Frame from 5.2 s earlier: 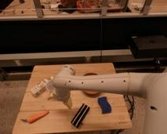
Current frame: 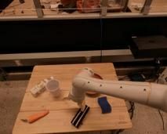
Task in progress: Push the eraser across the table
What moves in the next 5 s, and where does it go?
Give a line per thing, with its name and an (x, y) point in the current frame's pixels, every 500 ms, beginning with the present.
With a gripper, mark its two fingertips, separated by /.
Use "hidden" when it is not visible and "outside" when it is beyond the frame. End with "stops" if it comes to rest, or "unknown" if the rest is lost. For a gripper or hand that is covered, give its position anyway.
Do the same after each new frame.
robot's right gripper: (80, 109)/(63, 100) (81, 109)/(64, 100) (82, 109)/(64, 100) (83, 109)/(65, 100) (83, 109)/(66, 101) (84, 109)/(66, 101) (85, 110)/(67, 101) (85, 110)/(68, 101) (86, 110)/(68, 101) (86, 110)/(69, 102) (86, 111)/(70, 103)

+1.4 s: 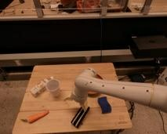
robot's right gripper: (83, 109)/(65, 101) (83, 109)/(66, 101) (84, 109)/(66, 101) (84, 109)/(67, 101) (85, 110)/(67, 101) (86, 110)/(68, 101) (86, 110)/(69, 102) (86, 111)/(69, 102) (85, 118)/(77, 113) (84, 121)/(83, 120) (84, 123)/(83, 122)

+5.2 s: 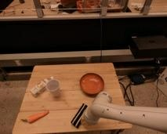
black eraser with white stripes: (80, 115) (80, 115) (80, 115) (78, 115) (77, 114) (76, 113) (75, 113) (75, 112) (74, 112) stops
robot's right gripper: (83, 124)/(82, 123) (84, 122)/(83, 122) (84, 119)/(83, 119) (83, 118)/(82, 118) (82, 117)/(81, 116) (82, 115)/(81, 115) (81, 114)/(80, 114) (81, 114)/(80, 113) (80, 113)/(79, 112) (80, 112)/(79, 112) (79, 112)/(78, 111)

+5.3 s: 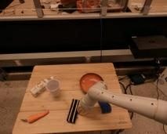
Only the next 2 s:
black eraser with white stripes: (73, 111) (73, 111) (72, 111) (71, 111) (70, 110)

